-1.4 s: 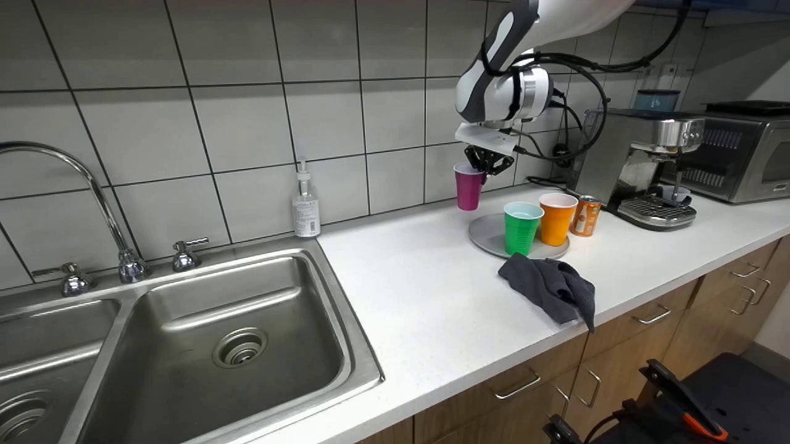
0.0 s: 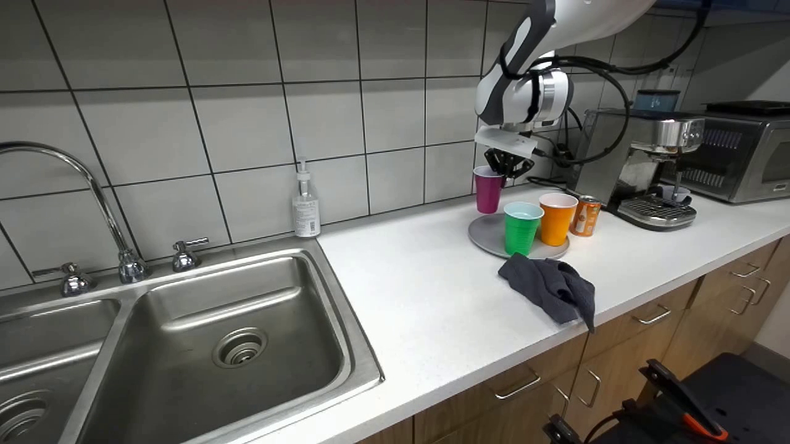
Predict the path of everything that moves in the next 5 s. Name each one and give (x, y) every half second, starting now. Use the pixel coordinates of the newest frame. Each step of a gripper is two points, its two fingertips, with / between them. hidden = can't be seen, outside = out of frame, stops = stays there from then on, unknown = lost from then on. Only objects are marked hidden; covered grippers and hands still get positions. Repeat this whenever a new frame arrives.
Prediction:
purple plastic cup: (489, 190) (491, 195) (494, 199) (496, 203) stops
gripper: (503, 187)/(502, 186) (506, 193)/(505, 193) (507, 197)/(507, 197) (511, 199)/(510, 198) (512, 201)/(511, 201) (516, 203)/(508, 200) (525, 203)/(499, 196) (526, 201)/(495, 193) (526, 196)/(495, 188) (525, 188)/(494, 179) (520, 186)/(488, 177)

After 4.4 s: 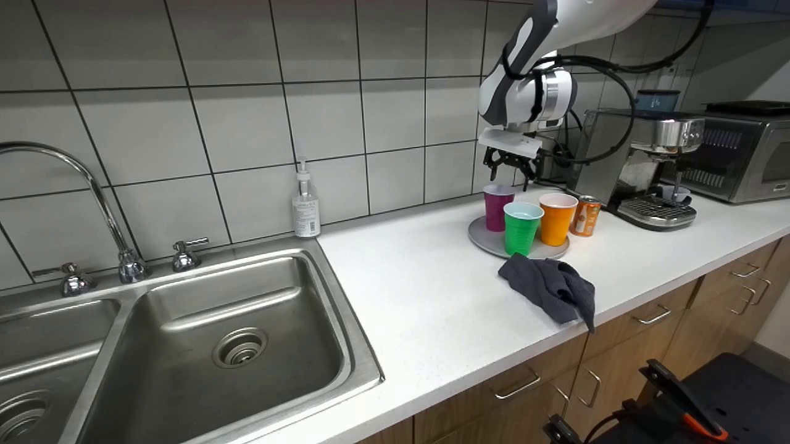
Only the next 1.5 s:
gripper: (525, 189)/(494, 181) (521, 185)/(490, 176) (516, 191)/(482, 182) (515, 199)/(477, 191)

